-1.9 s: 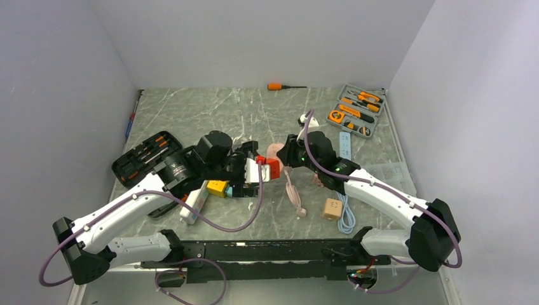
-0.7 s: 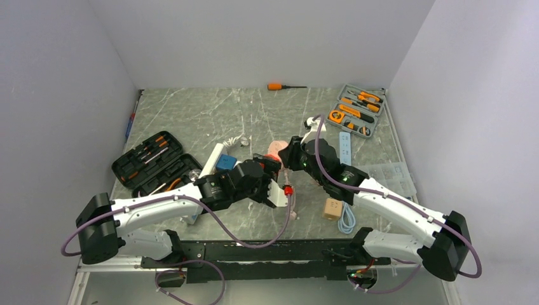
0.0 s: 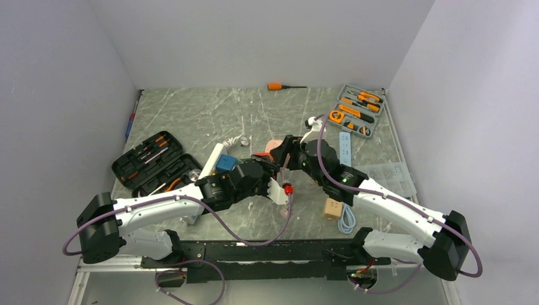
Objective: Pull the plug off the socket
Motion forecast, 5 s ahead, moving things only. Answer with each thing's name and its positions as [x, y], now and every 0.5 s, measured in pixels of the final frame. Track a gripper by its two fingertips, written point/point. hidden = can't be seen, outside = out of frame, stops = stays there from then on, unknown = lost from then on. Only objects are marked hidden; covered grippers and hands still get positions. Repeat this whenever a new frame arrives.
round pink socket with cord: [275, 150] [269, 148] [267, 147] [271, 146] [273, 146] [272, 144] [271, 143] hidden [313, 145] [296, 131] [305, 130]
robot's left gripper: [269, 158]/[267, 175] [264, 157]/[263, 174] [262, 156]/[261, 173] [267, 154]/[265, 171] [268, 154]/[266, 171] [270, 152]/[267, 168] [267, 153]/[263, 169] [267, 148]/[262, 165] [264, 152]/[259, 168] stops
robot's right gripper: [271, 151]/[287, 151] [264, 149]/[281, 149] [263, 148]/[270, 148] [268, 147]/[274, 147] [272, 146]/[278, 146] [275, 143]/[281, 143] [270, 144]/[277, 144] [299, 154]/[306, 153] [307, 133]/[314, 135] [289, 126]/[294, 129] [304, 124]/[310, 128]

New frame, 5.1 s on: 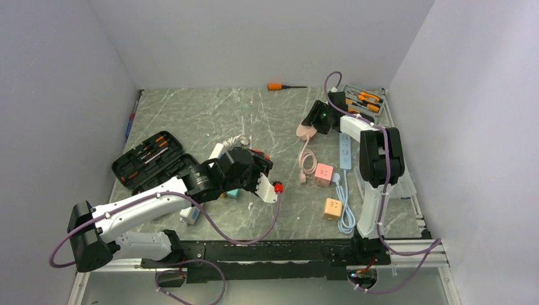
red cube adapter: [258, 157] hidden hidden [264, 181] [262, 183] [262, 183] [264, 182] [269, 182] [274, 183] [278, 188] [281, 194]
dark green cube adapter: hidden hidden hidden [255, 179] [249, 194] [248, 195] hidden hidden hidden [268, 201] [267, 203]
robot's left gripper: [263, 155]/[259, 173] [271, 157]/[267, 175] [271, 175]/[269, 191] [271, 172]/[275, 187] [269, 157]/[278, 178] [228, 126]/[244, 143] [191, 151]/[208, 169] [170, 164]/[190, 181] [170, 167]/[190, 183] stops
robot's right gripper: [303, 124]/[312, 130] [307, 123]/[325, 133] [316, 129]/[334, 140] [314, 134]/[333, 144] [312, 135]/[332, 145] [285, 149]/[307, 151] [231, 191]/[253, 178] [237, 199]/[254, 184] [255, 206]/[274, 192] [263, 172]/[283, 164] [279, 180]/[294, 175]

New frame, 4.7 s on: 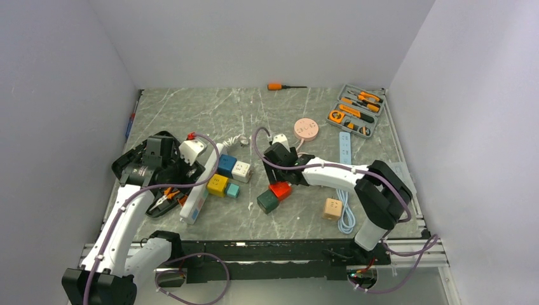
red cube adapter: [280, 190] [281, 199] [282, 208] [280, 214] [278, 216] [279, 216] [274, 213] [263, 197] stops
dark green cube adapter: [268, 201] [266, 204] [264, 208] [262, 209] [260, 208] [261, 208] [257, 204] [247, 186] [242, 186] stops
robot's left gripper: [172, 166]/[192, 182] [173, 166]/[192, 183] [172, 169]/[191, 187] [172, 168]/[191, 185] [172, 167]/[191, 184] [177, 162]/[194, 182] [202, 164]/[209, 192] [231, 173]/[224, 198] [242, 173]/[232, 192] [244, 177]/[236, 187] [248, 176]/[240, 187]
robot's right gripper: [273, 177]/[290, 171] [281, 192]/[296, 187] [275, 186]/[297, 177] [268, 214]/[284, 199] [266, 225]/[280, 208] [268, 220]/[280, 208] [267, 221]/[279, 210] [251, 202]/[262, 192] [242, 198]/[250, 188] [241, 201]/[249, 191] [247, 202]/[254, 192]

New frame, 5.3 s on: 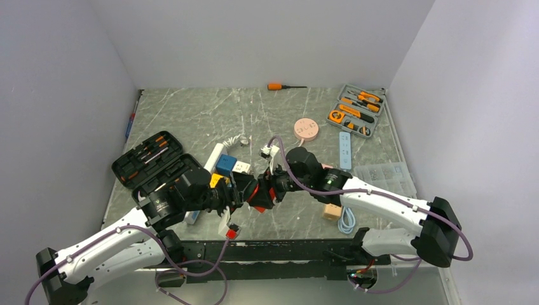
red cube adapter: [261, 199] [263, 199] [265, 199] [282, 215] [274, 209] [258, 197] [252, 192] [256, 192] [262, 196] [271, 203] [289, 206]
dark green cube adapter: [243, 187] [246, 188] [249, 188] [264, 205] [256, 199] [241, 187] [235, 181] [239, 181] [242, 178] [233, 172] [217, 168]
robot's left gripper: [252, 177]/[244, 187] [253, 178]/[245, 188] [254, 177]/[246, 187] [233, 166]/[230, 170] [233, 161]/[223, 179] [244, 170]/[233, 189] [243, 170]/[237, 183] [248, 171]/[242, 183] [253, 172]/[246, 183] [230, 156]/[223, 167] [222, 148]/[215, 161]
robot's right gripper: [251, 203]/[258, 192] [254, 204]/[261, 193] [257, 204]/[265, 193] [273, 218]/[282, 208] [273, 221]/[283, 212] [244, 198]/[253, 190] [239, 195]/[248, 186] [246, 197]/[255, 188] [251, 198]/[260, 188] [268, 215]/[277, 206] [278, 204]/[290, 198]

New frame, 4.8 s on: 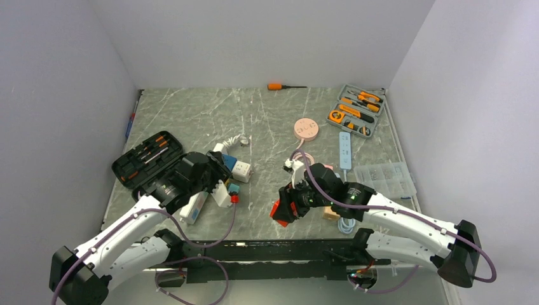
red cube adapter: [282, 213] [303, 193] [307, 194] [310, 196] [312, 196] [312, 196] [312, 196] [312, 196] [312, 196] [312, 196] hidden
dark green cube adapter: [217, 168] hidden hidden hidden hidden hidden [289, 174] [289, 174] [289, 174] [289, 174] hidden
blue cube adapter: [226, 165] hidden hidden [226, 165] [226, 165] [226, 165] [226, 165] [226, 165] [226, 165] [227, 166] [234, 173]
white cube adapter: [242, 171] hidden hidden [242, 171] [242, 171] [242, 171] [242, 171] [242, 171] [242, 171] [242, 172] [247, 183]
robot's left gripper: [220, 155]/[212, 166] [249, 146]/[241, 160] [263, 161]/[255, 174] [277, 162]/[272, 176] [287, 174]/[285, 187] [287, 160]/[289, 180] [192, 153]/[209, 170] [181, 171]/[199, 187] [185, 177]/[201, 191] [192, 192]/[202, 201] [196, 195]/[200, 200]
robot's right gripper: [274, 215]/[284, 207] [293, 190]/[308, 189] [301, 194]/[321, 195] [310, 151]/[331, 156] [325, 148]/[342, 153] [325, 144]/[347, 150] [301, 139]/[323, 143] [286, 171]/[310, 170] [277, 187]/[299, 185] [274, 172]/[296, 166] [269, 173]/[290, 166]

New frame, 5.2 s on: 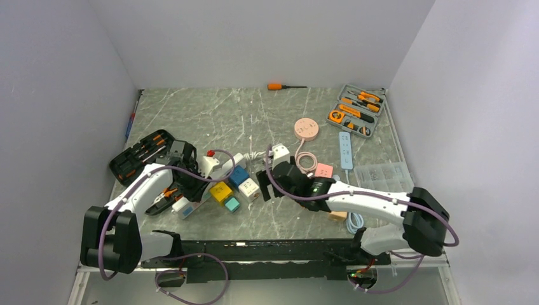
long white power strip: [209, 185] [209, 187] [209, 188] [209, 187] [210, 183] [211, 180] [212, 177] [213, 177] [213, 177] [197, 171] [176, 163]
yellow cube adapter: [221, 192] [221, 196] [221, 198] [222, 195] [222, 191] [223, 186] [225, 187] [225, 188] [223, 189] [208, 179] [189, 165]
small teal plug: [232, 204] [231, 209] [231, 211] [231, 209] [231, 205] [232, 201] [233, 201] [231, 203] [228, 205] [216, 189] [198, 169]
blue cube adapter: [237, 176] [239, 182] [240, 186] [241, 184] [242, 181] [243, 177] [247, 180] [247, 182] [247, 184] [244, 185] [241, 185]
white cube adapter: [249, 189] [250, 196] [250, 199] [251, 198] [252, 194] [253, 191] [256, 193] [256, 196] [254, 199] [251, 200] [248, 200]
robot's left gripper: [196, 195]/[200, 200] [194, 196]/[198, 202] [196, 196]/[200, 201] [197, 194]/[201, 200] [196, 185]/[201, 191] [197, 180]/[201, 186] [198, 180]/[203, 186] [196, 178]/[202, 185] [193, 177]/[199, 184] [186, 177]/[193, 184] [163, 163]/[172, 168]
robot's right gripper: [261, 186]/[282, 176] [246, 184]/[267, 172] [236, 188]/[256, 175] [233, 190]/[251, 178] [231, 183]/[244, 176] [234, 181]/[246, 174] [238, 183]/[251, 177] [239, 185]/[251, 179] [237, 189]/[250, 183] [230, 183]/[243, 177] [230, 190]/[243, 185]

